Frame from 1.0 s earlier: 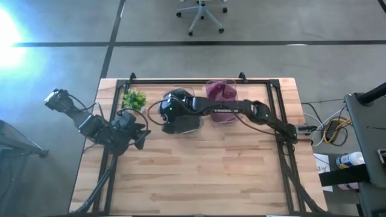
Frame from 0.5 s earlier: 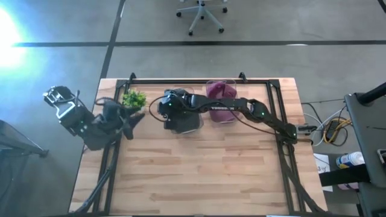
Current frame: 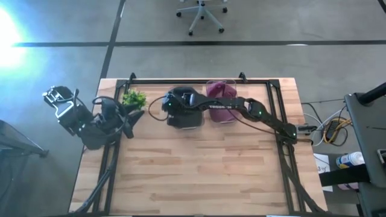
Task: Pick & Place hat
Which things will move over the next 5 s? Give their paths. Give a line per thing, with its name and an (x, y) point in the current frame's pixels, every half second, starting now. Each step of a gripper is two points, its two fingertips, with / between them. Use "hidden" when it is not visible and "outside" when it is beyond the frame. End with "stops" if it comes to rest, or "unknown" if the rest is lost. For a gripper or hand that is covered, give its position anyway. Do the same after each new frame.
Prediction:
black baseball cap: (184, 107) (188, 103) (188, 102) (189, 98) stops
clear plastic bin: (185, 108) (189, 104) (189, 103) (189, 100) stops
robot's left gripper: (139, 105)/(144, 110) (142, 110)/(147, 116) (143, 112)/(148, 118) (144, 115)/(149, 121) (144, 115)/(149, 121) (144, 115)/(149, 120) (147, 123)/(152, 129) (164, 129)/(165, 137) (169, 118)/(170, 122) (156, 120)/(155, 126) (145, 119)/(143, 125)
robot's right gripper: (168, 109)/(169, 107) (166, 106)/(166, 103) (180, 139)/(180, 137) (187, 140)/(187, 138) (227, 131)/(228, 129) (241, 122)/(242, 120) (239, 123)/(240, 121) (241, 126)/(242, 125) (254, 123)/(254, 122) stops

